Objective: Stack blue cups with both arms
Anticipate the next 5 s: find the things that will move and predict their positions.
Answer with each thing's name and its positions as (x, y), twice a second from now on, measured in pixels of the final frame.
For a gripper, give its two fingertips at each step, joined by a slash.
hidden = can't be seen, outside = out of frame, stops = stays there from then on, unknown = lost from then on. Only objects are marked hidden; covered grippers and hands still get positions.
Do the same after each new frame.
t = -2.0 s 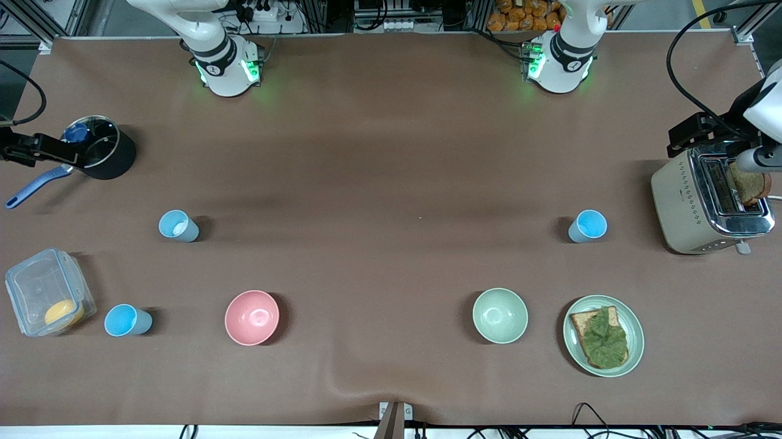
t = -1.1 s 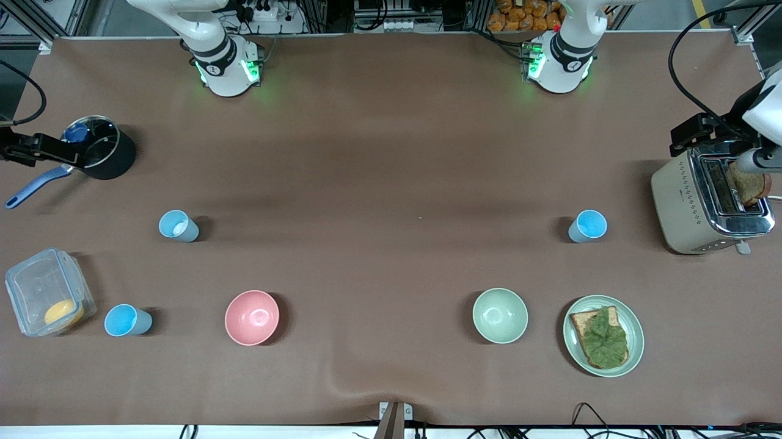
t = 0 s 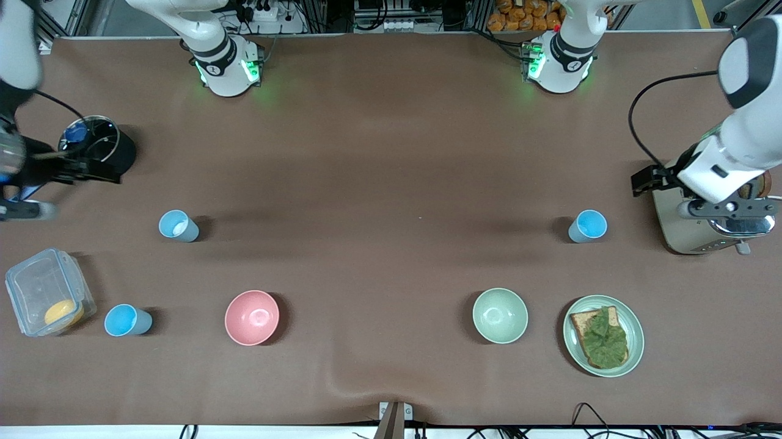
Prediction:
pale blue cup: (178, 226) (178, 226) (178, 226) (178, 226) (178, 226) (181, 227) (188, 231) (248, 221) (303, 212) (340, 215) (352, 215)
bright blue cup: (588, 226) (588, 226) (588, 226) (588, 226) (588, 226) (588, 227) (594, 231) (600, 227) (587, 221) (541, 207) (498, 196)
robot's left gripper: (637, 193)/(683, 193) (620, 210)/(660, 209) (599, 217)/(635, 216) (592, 220)/(622, 219) (589, 227)/(610, 226) (598, 228)/(599, 228) (607, 233)/(608, 233) (617, 229)/(618, 229) (605, 224)/(606, 224) (556, 208)/(557, 208) (510, 194)/(512, 194)
robot's right gripper: (75, 180)/(118, 179) (147, 215)/(186, 211) (169, 227)/(204, 225) (164, 230)/(198, 228) (171, 230)/(201, 228) (180, 229)/(195, 228) (190, 230)/(191, 230) (248, 221)/(250, 221) (314, 206)/(315, 206) (352, 216)/(353, 216) (359, 214)/(364, 216)

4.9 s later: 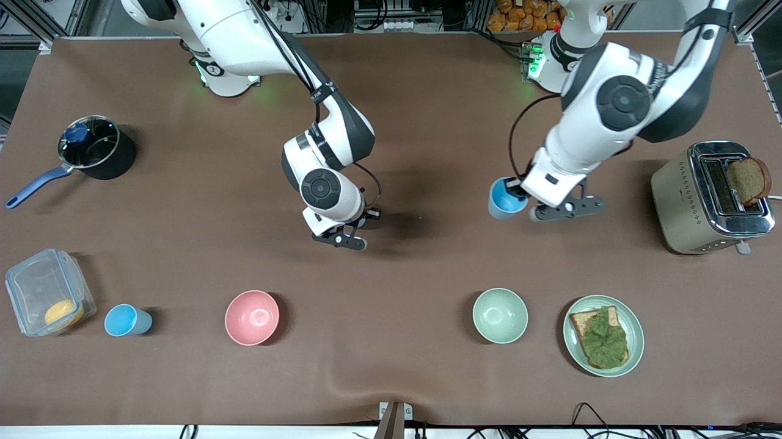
bright blue cup: (507, 198) (465, 188) (423, 179) (387, 183) (358, 201) (353, 204) stops
robot's left gripper: (519, 198)/(521, 198) (490, 190)/(491, 190) (433, 176)/(435, 175) (398, 178)/(399, 177) (368, 197)/(369, 197) (361, 201)/(362, 200) (361, 200)/(362, 200) (362, 202)/(364, 201) (358, 204)/(369, 199) (383, 227)/(417, 211) (471, 229)/(512, 211)
robot's right gripper: (362, 213)/(363, 214) (335, 215)/(360, 221) (206, 213)/(242, 218) (97, 177)/(138, 180) (55, 160)/(100, 164) (53, 175)/(99, 179) stops

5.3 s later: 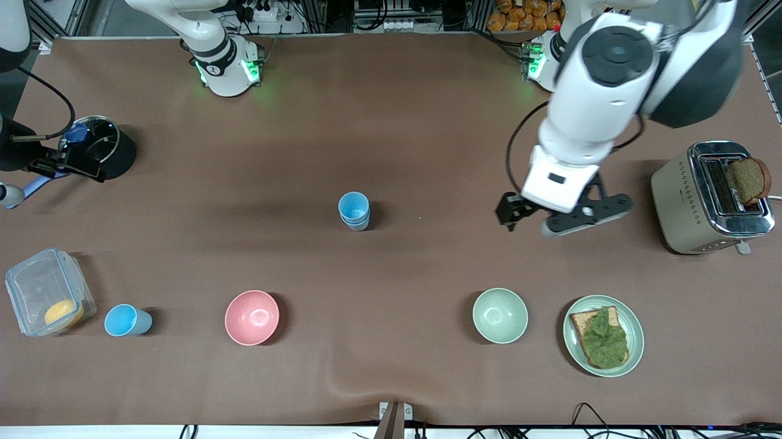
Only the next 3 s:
robot's left gripper: (509, 228)/(553, 214) (563, 217)/(612, 208) (575, 213)/(625, 205) (578, 210)/(629, 203) (615, 202)/(668, 199) (634, 184)/(689, 184) (656, 169)/(711, 175)

